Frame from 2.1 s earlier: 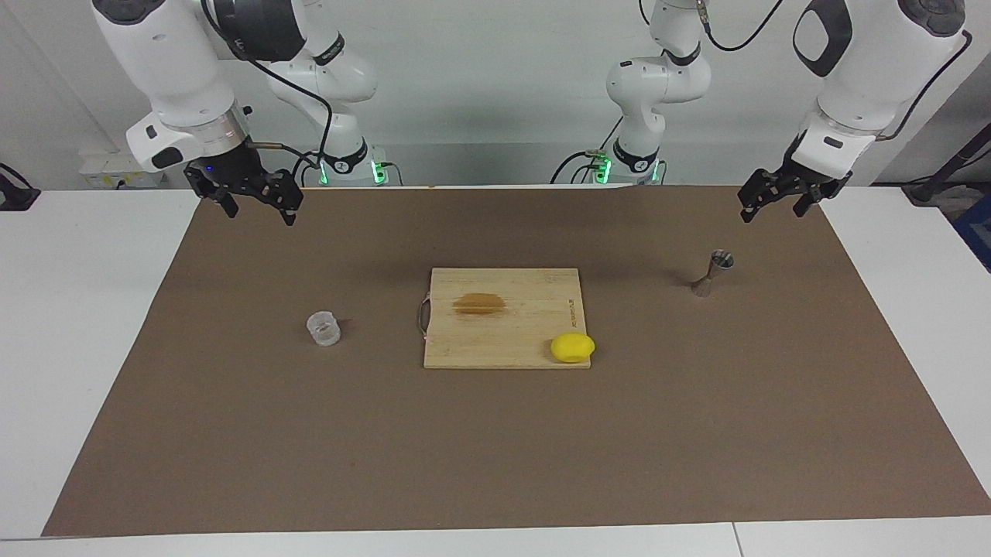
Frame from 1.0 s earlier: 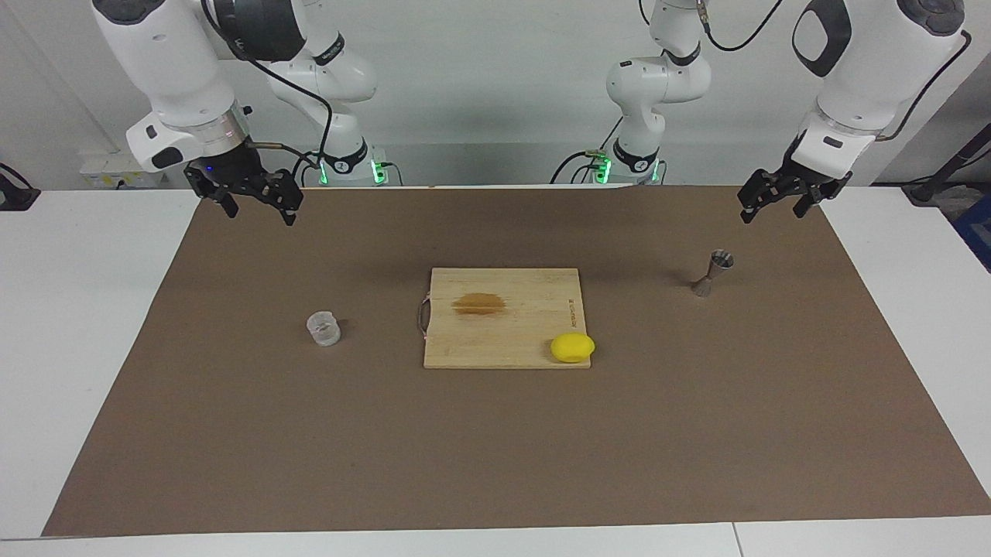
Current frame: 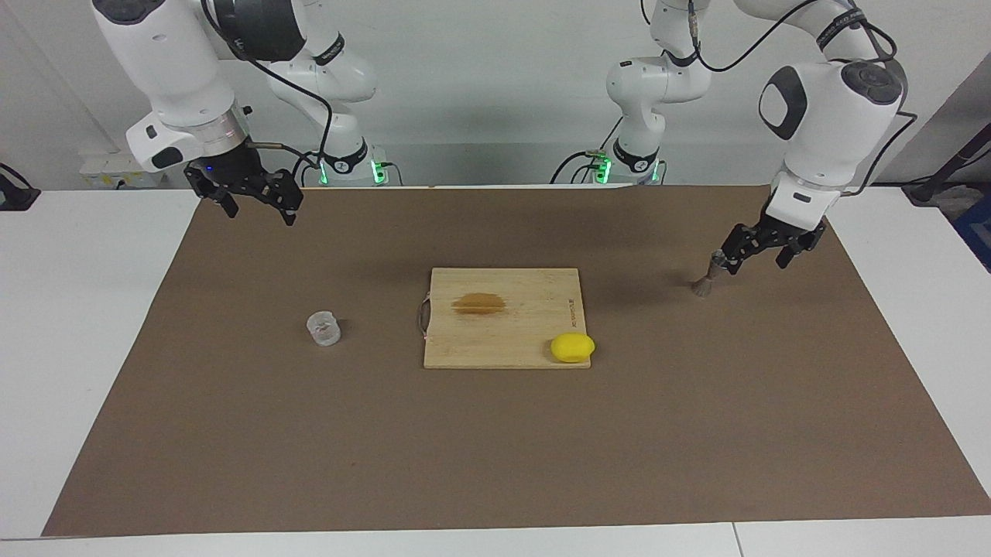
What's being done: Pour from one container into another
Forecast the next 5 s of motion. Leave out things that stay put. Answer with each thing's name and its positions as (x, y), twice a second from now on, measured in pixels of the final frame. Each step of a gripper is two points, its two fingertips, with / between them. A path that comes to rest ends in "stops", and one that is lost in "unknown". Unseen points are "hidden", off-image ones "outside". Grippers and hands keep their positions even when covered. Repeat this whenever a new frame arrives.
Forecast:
robot's left gripper: (734, 273)/(778, 267) (713, 298)/(754, 291) (703, 296)/(744, 289) (684, 282)/(726, 276) (700, 268)/(740, 266) (743, 249)/(777, 264) (757, 241)/(773, 268) (761, 242)/(772, 279) (733, 242)/(741, 282) (733, 249)/(750, 286) (730, 241)/(746, 277)
robot's right gripper: (236, 213)/(289, 221) (236, 213)/(289, 221) (236, 213)/(289, 221) (236, 213)/(289, 221) (235, 216)/(287, 223) (235, 218)/(286, 225) (234, 220)/(283, 231) (242, 237)/(278, 263) (258, 268)/(274, 304) (269, 297)/(263, 336) (281, 305)/(269, 342)

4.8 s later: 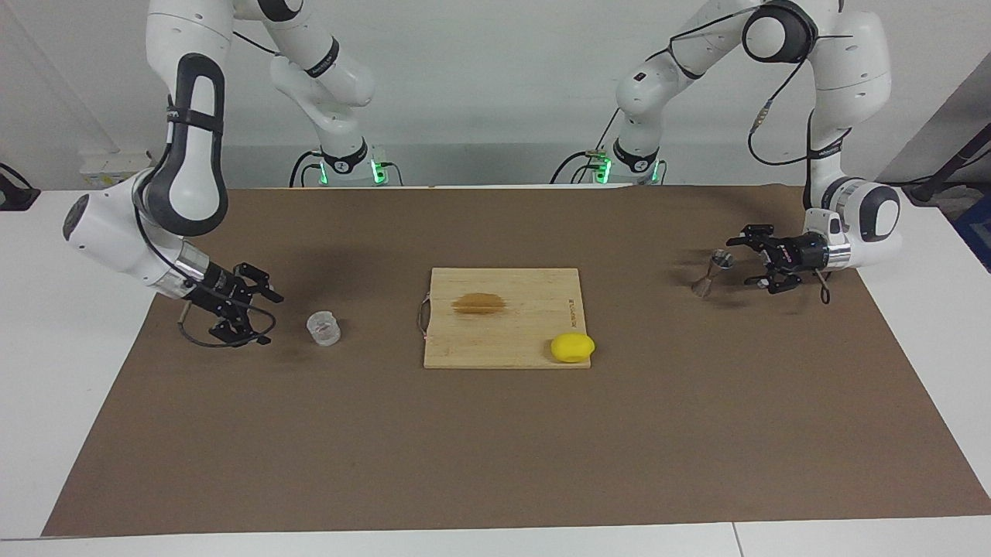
robot's left gripper: (730, 245)/(748, 280) (726, 242)/(743, 277) (713, 242)/(728, 277) (712, 242)/(727, 276) (713, 246)/(724, 272) (720, 248)/(731, 271) (721, 250)/(732, 271) (720, 251)/(729, 270) (721, 247)/(735, 276) (716, 249)/(729, 277) (716, 254)/(725, 273)
robot's right gripper: (279, 303)/(268, 341) (290, 310)/(275, 346) (305, 310)/(287, 346) (324, 311)/(304, 346) (334, 317)/(313, 350) (337, 319)/(317, 351) (337, 322)/(320, 349) (336, 328)/(325, 346) (334, 327)/(322, 345) (332, 321)/(320, 339) (330, 315)/(320, 333)

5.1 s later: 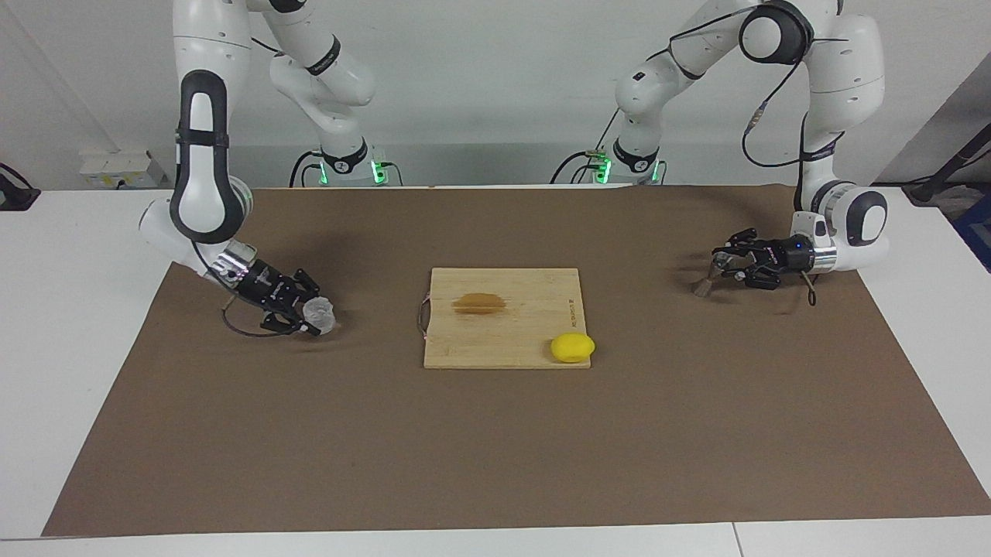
small clear plastic cup: (319, 314) (308, 306) (289, 302) stops
metal jigger: (712, 274) (707, 274) (684, 277) (621, 280) (585, 280) (519, 280) (489, 280) (487, 288) (480, 289) stops
robot's left gripper: (716, 254)/(725, 273) (714, 252)/(721, 271) (684, 254)/(690, 274) (628, 258)/(633, 278) (577, 257)/(583, 278) (518, 259)/(525, 281) (483, 259)/(492, 279) (479, 267)/(490, 285) (472, 270)/(482, 289) (471, 271)/(481, 291) (487, 266)/(506, 300)
robot's right gripper: (330, 313)/(320, 331) (316, 305)/(308, 324) (299, 300)/(291, 320) stops

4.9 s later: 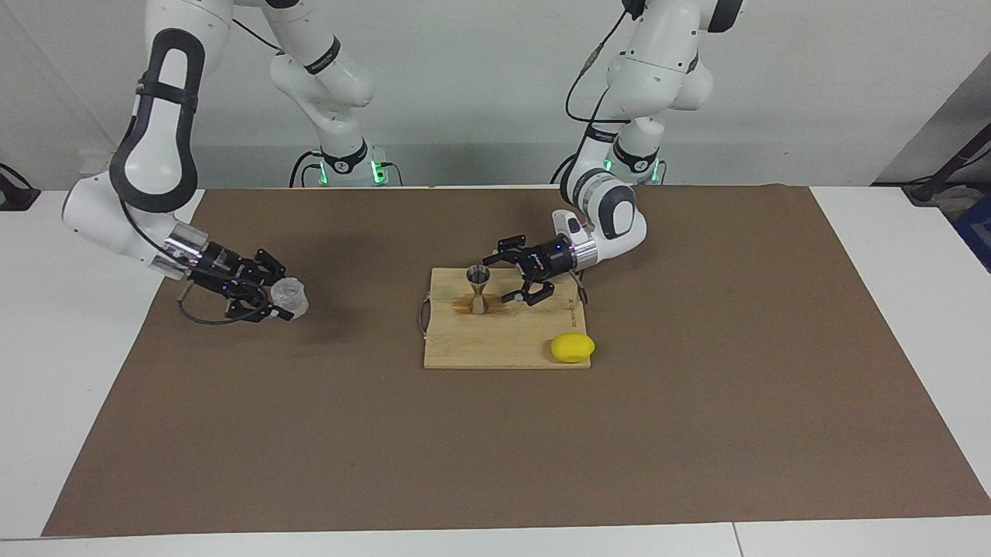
small clear plastic cup: (290, 297) (317, 284) (365, 275) (413, 270) (457, 265) (465, 272) (467, 276) (459, 279) stops
robot's left gripper: (484, 266)/(503, 300) (540, 262)/(559, 294) (605, 252)/(620, 283) (691, 240)/(703, 271) (762, 227)/(774, 262) (788, 200)/(809, 240) (800, 185)/(832, 222) (784, 187)/(826, 214) (769, 189)/(811, 202) (779, 183)/(825, 189) (756, 192)/(806, 194)
robot's right gripper: (300, 297)/(292, 317) (325, 283)/(319, 304) (382, 272)/(382, 293) (416, 265)/(420, 285) (446, 267)/(454, 287) stops

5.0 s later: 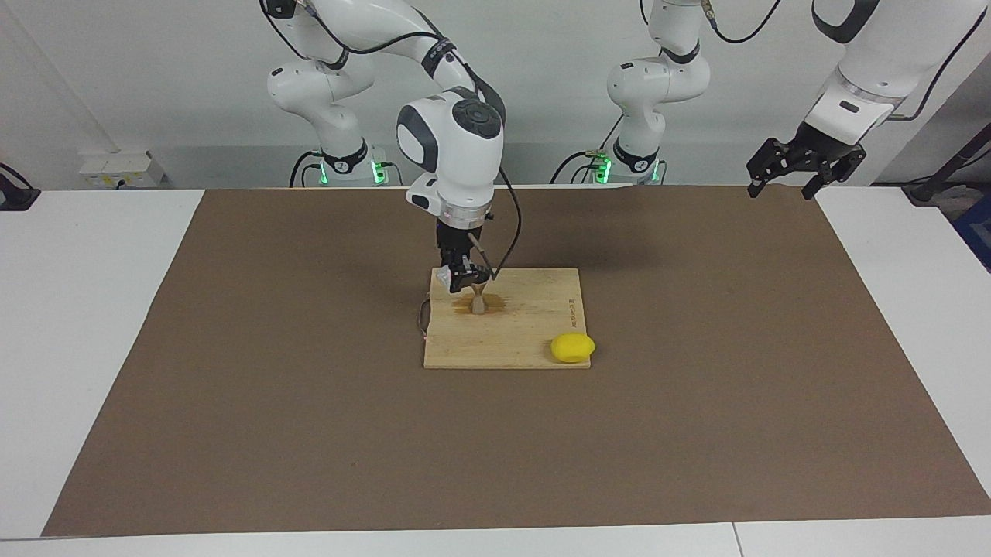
small clear plastic cup: (452, 277) (454, 275) (454, 276) (456, 277) (457, 278) (427, 289) (384, 308) (330, 318) (303, 324) stops
robot's right gripper: (446, 273)/(454, 291) (446, 273)/(455, 290) (446, 273)/(455, 291) (453, 273)/(459, 292) (447, 277)/(447, 297) (423, 286)/(418, 307) (390, 307)/(380, 328) (340, 317)/(328, 338) (315, 325)/(300, 343) stops

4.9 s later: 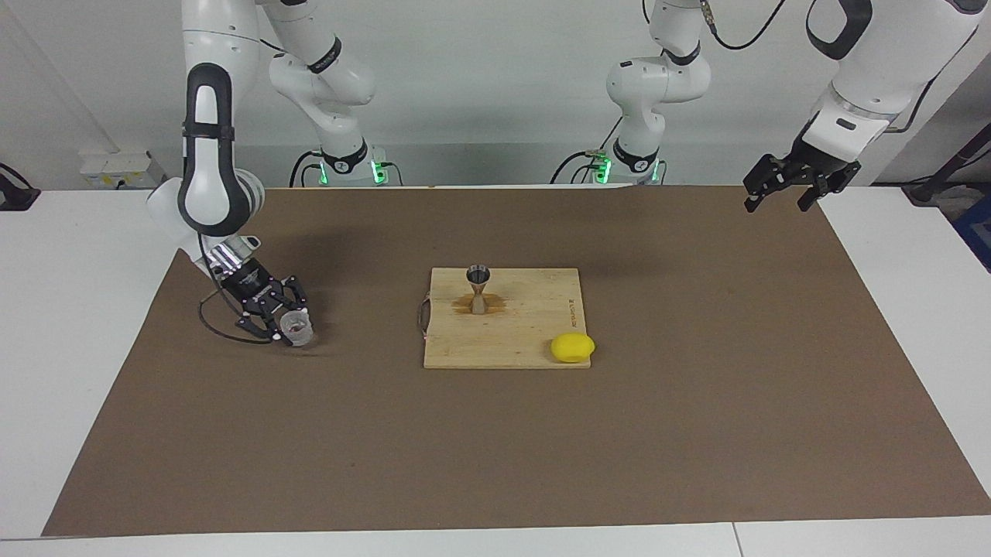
robot's right gripper: (310, 328)/(293, 344) (310, 325)/(293, 341) (311, 320)/(287, 343) (312, 314)/(280, 342) (304, 310)/(272, 338) (295, 303)/(263, 331) (287, 288)/(264, 318) (258, 263)/(257, 294) (251, 255)/(281, 271) (239, 230)/(284, 241) (226, 222)/(281, 232)

